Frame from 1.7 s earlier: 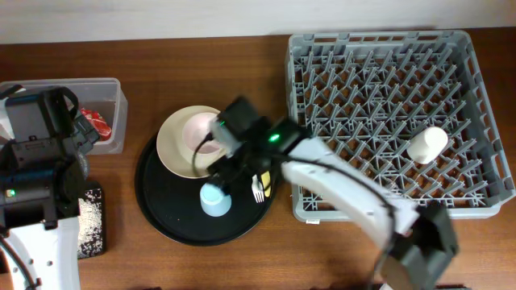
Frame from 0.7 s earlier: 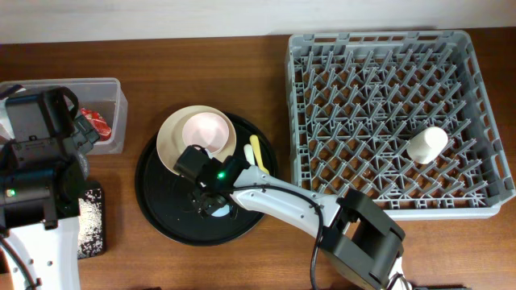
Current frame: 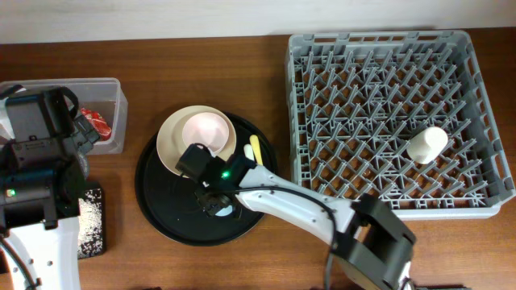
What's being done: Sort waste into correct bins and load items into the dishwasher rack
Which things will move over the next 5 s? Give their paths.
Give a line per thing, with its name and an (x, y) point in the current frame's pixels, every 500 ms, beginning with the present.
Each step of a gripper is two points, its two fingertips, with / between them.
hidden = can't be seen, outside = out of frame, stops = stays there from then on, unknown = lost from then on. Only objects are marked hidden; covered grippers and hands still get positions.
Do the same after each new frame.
light blue cup: (218, 200) (288, 178) (326, 166) (323, 168) (322, 172) stops
robot's right gripper: (207, 201)/(229, 186) (283, 170)/(309, 161) (315, 155)/(341, 153) (313, 160)/(338, 157) (311, 160)/(341, 157) (275, 144)/(305, 135) (228, 186)/(251, 174) (234, 191)/(257, 180) (241, 194)/(262, 184) (248, 194)/(265, 189) (252, 194)/(264, 191)

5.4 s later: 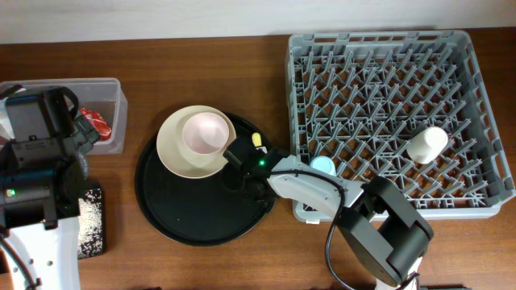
white plastic fork: hidden hidden hidden (255, 176) (255, 176) (255, 176) hidden hidden (255, 176) (256, 167) (297, 151)
robot's right gripper: (252, 194)/(264, 191) (251, 196)/(267, 192) (244, 183)/(256, 181) (247, 187)/(262, 185) (252, 193)/(267, 191) (255, 193)/(266, 191) (252, 189)/(264, 187) (238, 195)/(273, 188) (254, 193)/(263, 191) (252, 185)/(261, 183) (337, 137)/(348, 138)

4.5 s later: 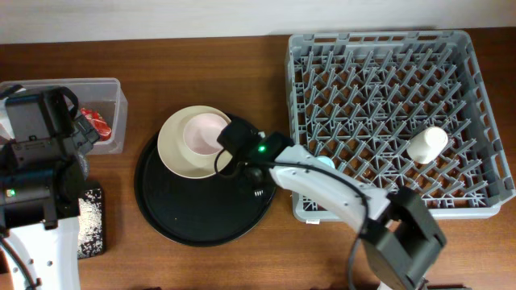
white plastic fork: (256, 167) (300, 149) (345, 132) (345, 157) stops
robot's right gripper: (253, 182)/(262, 180) (342, 136)/(353, 137) (347, 142)/(356, 143) (348, 144)/(363, 144) (265, 148)/(279, 143) (251, 152)/(261, 147) (256, 160)/(266, 155) (262, 163)/(266, 161) (260, 170)/(265, 168) (261, 175)/(263, 174) (256, 186)/(266, 183)

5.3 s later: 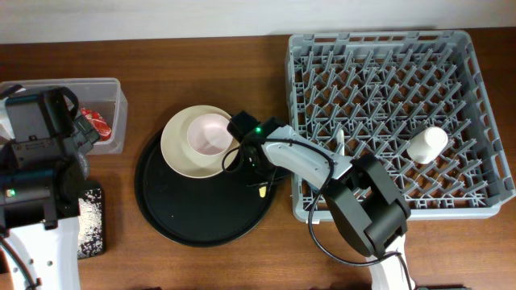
robot's right gripper: (257, 185)/(267, 183) (265, 184)/(277, 181) (265, 182)/(273, 180) (266, 182)/(267, 182) (254, 165)/(264, 161) (260, 167)/(264, 165) (262, 164)/(265, 163) (258, 169)/(268, 166) (263, 169)/(265, 169) (260, 174)/(268, 171) (262, 167)/(263, 167)

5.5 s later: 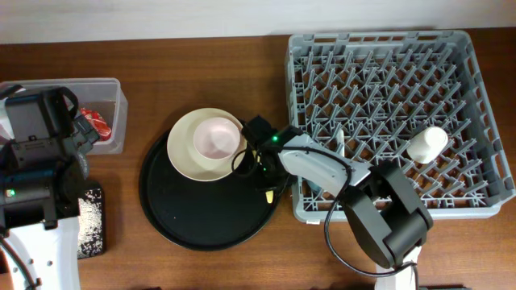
yellow plastic knife: (263, 172) (261, 174) hidden (259, 175) (258, 174) (258, 174) (262, 187) (262, 200) stops
robot's right gripper: (262, 187)/(274, 185) (268, 189)/(268, 189) (251, 198)/(264, 194) (256, 198)/(270, 194) (262, 197)/(269, 195) (264, 184)/(271, 182) (276, 171)/(283, 170) (258, 187)/(269, 183) (253, 201)/(267, 197) (258, 194)/(271, 191) (257, 194)/(268, 191)

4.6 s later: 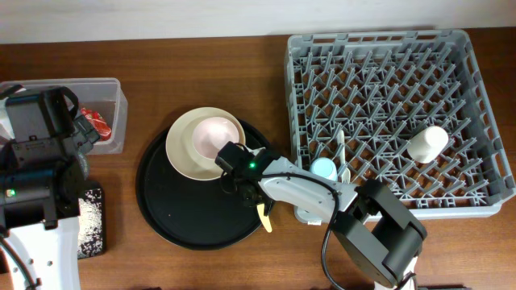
yellow plastic knife: (262, 201) (261, 201) (296, 176) (331, 151) (352, 140) (351, 145) stops
robot's right gripper: (258, 194)/(271, 190) (259, 195)/(268, 193) (256, 187)/(259, 186) (347, 126)/(351, 126) (353, 129)/(357, 128) (335, 130)/(351, 128) (234, 129)/(249, 124) (231, 136)/(245, 132) (225, 141)/(238, 138) stops

